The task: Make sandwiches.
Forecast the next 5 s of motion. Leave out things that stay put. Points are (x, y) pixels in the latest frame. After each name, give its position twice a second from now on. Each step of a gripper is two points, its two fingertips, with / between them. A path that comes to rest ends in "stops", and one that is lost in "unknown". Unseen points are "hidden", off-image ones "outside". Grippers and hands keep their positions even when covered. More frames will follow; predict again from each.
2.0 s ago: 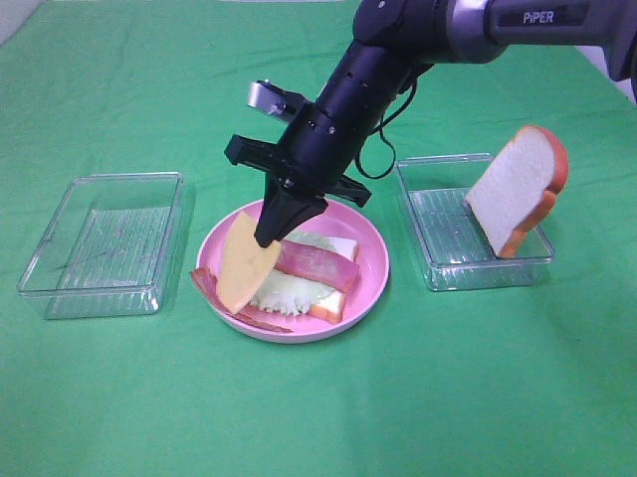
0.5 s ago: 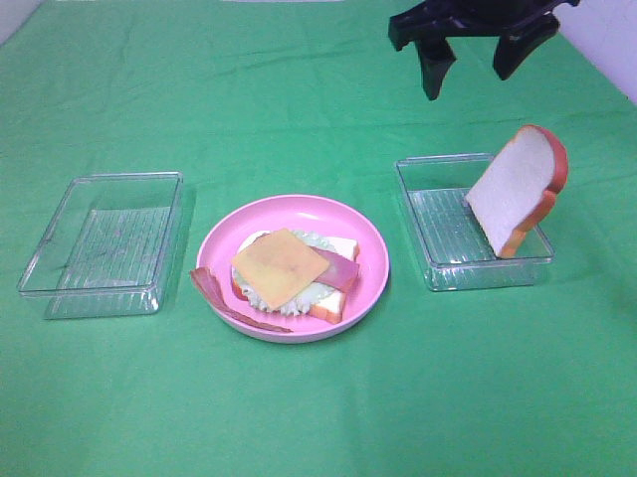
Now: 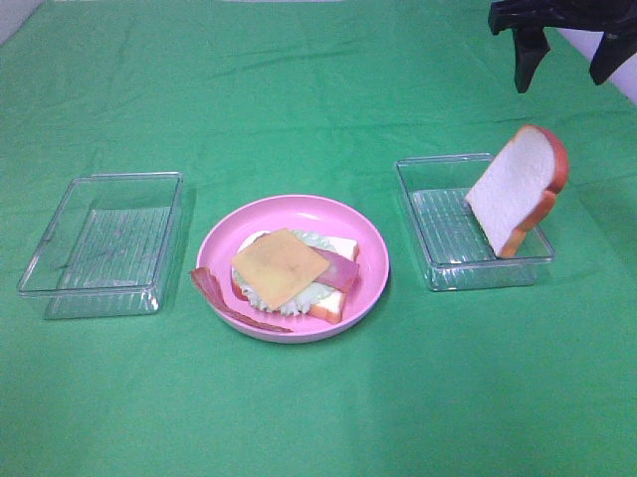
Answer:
white bread slice: (518, 191) (518, 191) (518, 190) (500, 164) (423, 121) (300, 164) (266, 206) (256, 241) (266, 251) (273, 254) (275, 254)
black robot gripper: (522, 92)/(597, 84) (511, 131)/(580, 137) (512, 164)/(566, 165) (512, 140)/(536, 135) (442, 97)/(468, 95) (325, 139)/(347, 145) (296, 189)/(314, 204) (284, 225)/(305, 241) (285, 234)/(324, 265) (320, 237)/(371, 264) (404, 220)/(468, 227)

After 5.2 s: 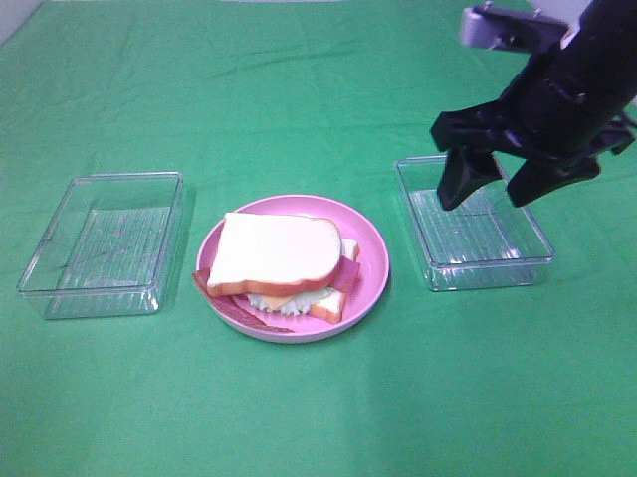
black robot gripper: (446, 210)/(517, 206) (552, 219)/(562, 241) outside outside outside outside outside outside outside outside outside

